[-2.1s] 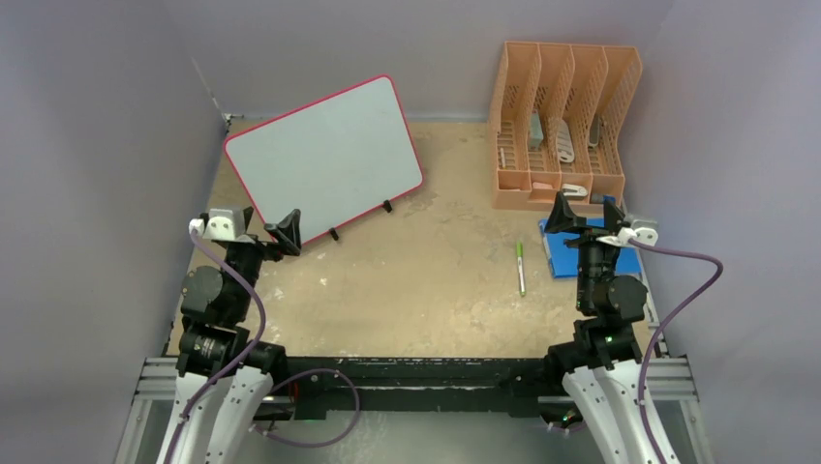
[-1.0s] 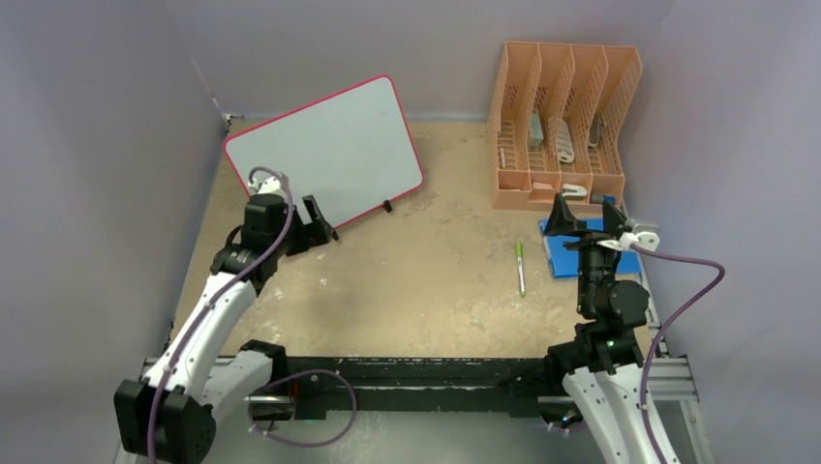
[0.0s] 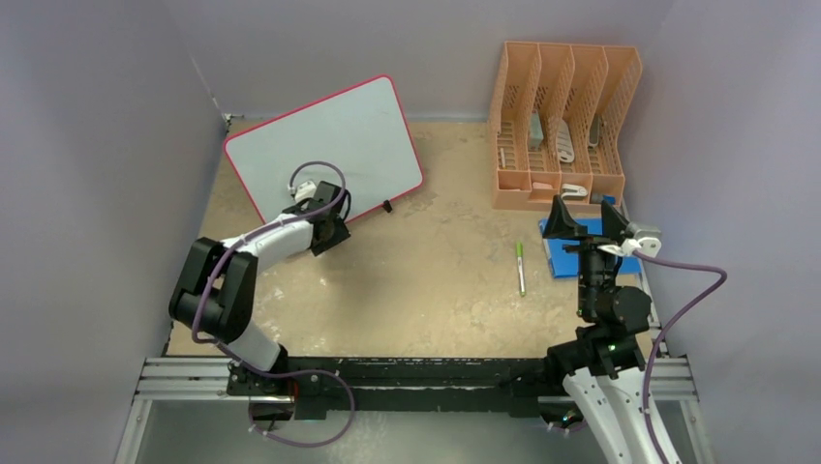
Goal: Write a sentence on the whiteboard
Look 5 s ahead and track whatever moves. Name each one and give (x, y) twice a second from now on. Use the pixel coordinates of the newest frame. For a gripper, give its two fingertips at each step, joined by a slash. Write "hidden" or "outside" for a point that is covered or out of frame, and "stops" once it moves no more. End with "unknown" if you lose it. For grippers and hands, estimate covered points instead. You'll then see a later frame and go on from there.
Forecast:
red-framed whiteboard: (327, 160) (332, 164) (337, 167) (352, 175) (377, 189) (391, 197) stops
robot's left gripper: (324, 245)/(339, 236) (328, 238)/(336, 233) (335, 237)/(339, 235) (356, 253)/(360, 252) (373, 268)/(378, 267) (384, 273)/(388, 272) (384, 280)/(396, 278) (374, 271)/(398, 266) (361, 254)/(400, 257) (340, 226)/(379, 236) (338, 216)/(375, 232)
robot's right gripper: (558, 194)/(602, 198) (557, 194)/(601, 198) (556, 194)/(601, 198) (556, 194)/(601, 197) (557, 194)/(602, 198) (557, 194)/(602, 198) (556, 195)/(600, 197) (529, 187)/(570, 189) (512, 192)/(547, 205) (503, 229)/(532, 244) (507, 252)/(526, 263)

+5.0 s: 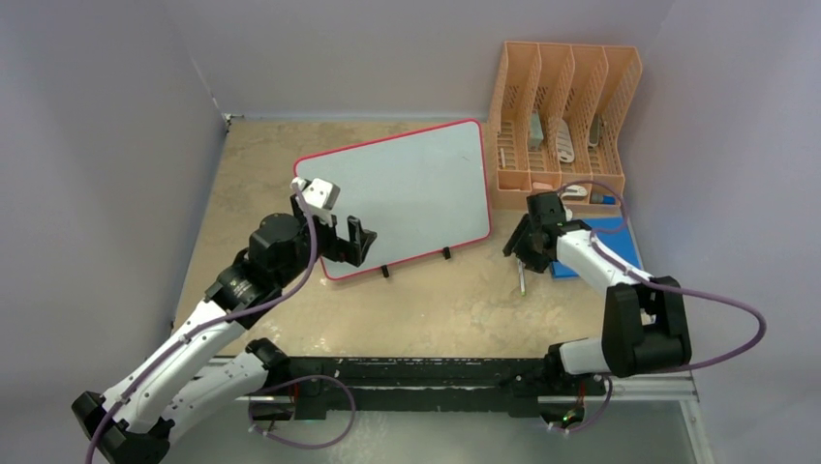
white marker pen: (521, 272) (519, 271) (511, 270) (500, 268) (467, 261) (435, 254) (419, 249) (415, 247) (414, 247) (401, 243) (394, 237)
green marker cap: hidden hidden hidden hidden hidden (423, 228) (405, 228) (400, 227) (400, 227) (377, 224) (364, 223)
robot's left gripper: (338, 216)/(375, 232) (339, 213)/(376, 231) (342, 214)/(377, 233) (348, 218)/(382, 237) (370, 230)/(399, 243) (376, 230)/(406, 233) (384, 229)/(407, 225) (399, 226)/(405, 224) (403, 227)/(405, 227) (381, 222)/(382, 221) (366, 223)/(367, 222)
robot's right gripper: (508, 254)/(526, 264) (514, 261)/(528, 270) (502, 267)/(511, 271) (504, 271)/(505, 271) (471, 251)/(471, 251) (436, 253)/(436, 253) (417, 246)/(417, 246) (414, 247)/(414, 247) (413, 248)/(413, 248) (397, 249)/(418, 231) (417, 231)/(433, 221)

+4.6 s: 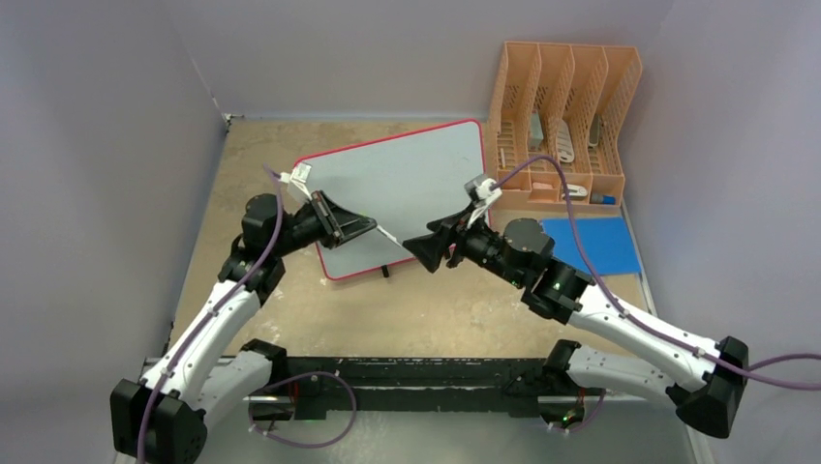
white marker pen: (396, 241) (393, 236) (390, 227) (388, 218) (387, 215) (385, 219) (391, 221) (408, 211) (427, 197) (449, 189) (457, 188)
green marker cap: (369, 223) (362, 223) (360, 217) (357, 210) (357, 208) (354, 212) (347, 211) (353, 218) (369, 243) hidden hidden
robot's left gripper: (373, 222)/(374, 221) (365, 222)/(365, 220) (362, 212)/(362, 211) (362, 208)/(362, 207) (363, 207)/(362, 205) (360, 208)/(360, 207) (348, 209)/(347, 208) (355, 214)/(355, 213) (369, 243)/(370, 242) (393, 284)/(395, 284) (387, 300)/(389, 300)
robot's right gripper: (405, 239)/(427, 223) (413, 235)/(427, 225) (405, 227)/(413, 219) (395, 221)/(400, 217) (393, 215)/(395, 213) (393, 216)/(394, 215) (408, 222)/(409, 221) (422, 219)/(423, 218) (441, 201)/(443, 200) (458, 191)/(461, 191) (475, 189)/(477, 189)

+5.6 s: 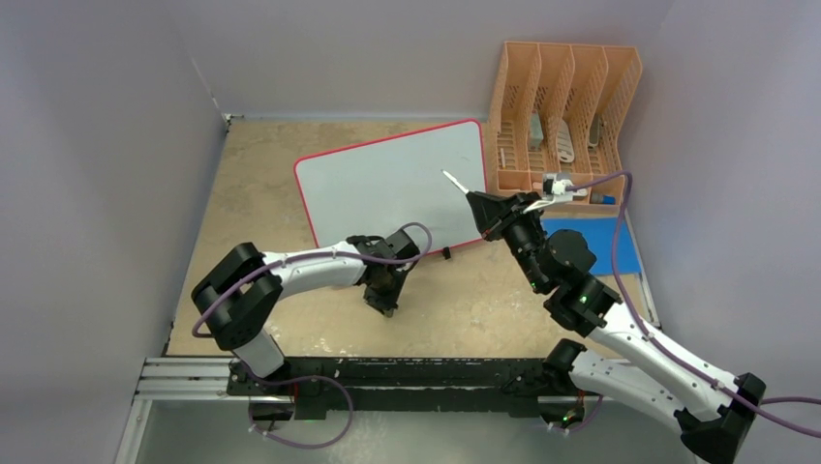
white marker pen: (462, 190) (461, 190) (459, 190) (459, 190) (459, 190) (459, 190) (463, 182) (456, 176) (440, 176) (422, 180) (408, 184)
robot's left gripper: (388, 312)/(390, 313) (389, 312)/(394, 314) (387, 310)/(398, 314) (382, 308)/(397, 314) (372, 307)/(393, 315) (370, 310)/(391, 319) (373, 264)/(396, 270) (329, 206)/(352, 205) (276, 182)/(293, 176) (288, 179)/(296, 175) (301, 185)/(304, 184)
robot's right gripper: (471, 191)/(473, 191) (470, 192)/(472, 192) (469, 192)/(472, 192) (469, 193)/(472, 192) (469, 193)/(472, 192) (469, 193)/(472, 192) (472, 185)/(475, 185) (468, 181)/(471, 181) (446, 177)/(449, 176) (426, 180)/(430, 179) (414, 185)/(417, 183)

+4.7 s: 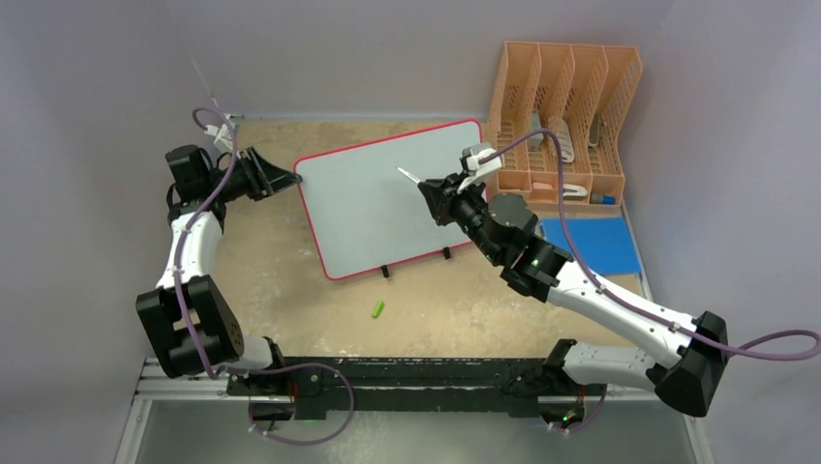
white marker pen: (416, 181) (401, 187) (387, 193) (377, 197) (371, 197) (357, 196) (352, 194) (349, 194) (347, 194) (344, 195) (340, 198)
robot's left gripper: (293, 178)/(299, 176) (308, 188)/(310, 187) (314, 197)/(315, 197) stops
robot's right gripper: (421, 182)/(424, 180) (409, 186)/(412, 185) (392, 193)/(395, 191) (379, 198)/(383, 196) (372, 199)/(375, 197) (356, 197)/(359, 195) (351, 196)/(354, 194) (349, 196)/(353, 194) (347, 195)/(351, 193) (345, 194)/(348, 192) (339, 199)/(342, 197)

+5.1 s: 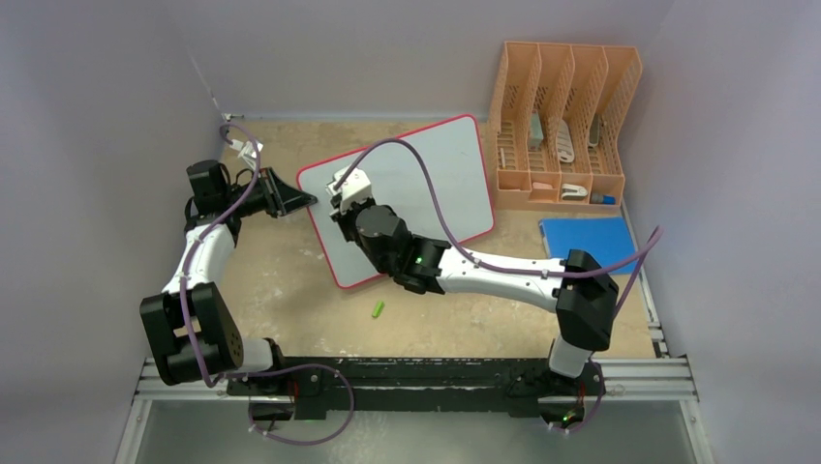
white marker pen: (339, 199) (332, 205) (330, 209) (331, 215) (333, 218) (336, 218) stops
robot's right gripper: (337, 201)/(340, 199) (335, 207)/(338, 205) (335, 211)/(338, 208) (337, 218)/(340, 216) (344, 222)/(347, 220) (350, 223)/(353, 220) (354, 219)/(357, 217) stops

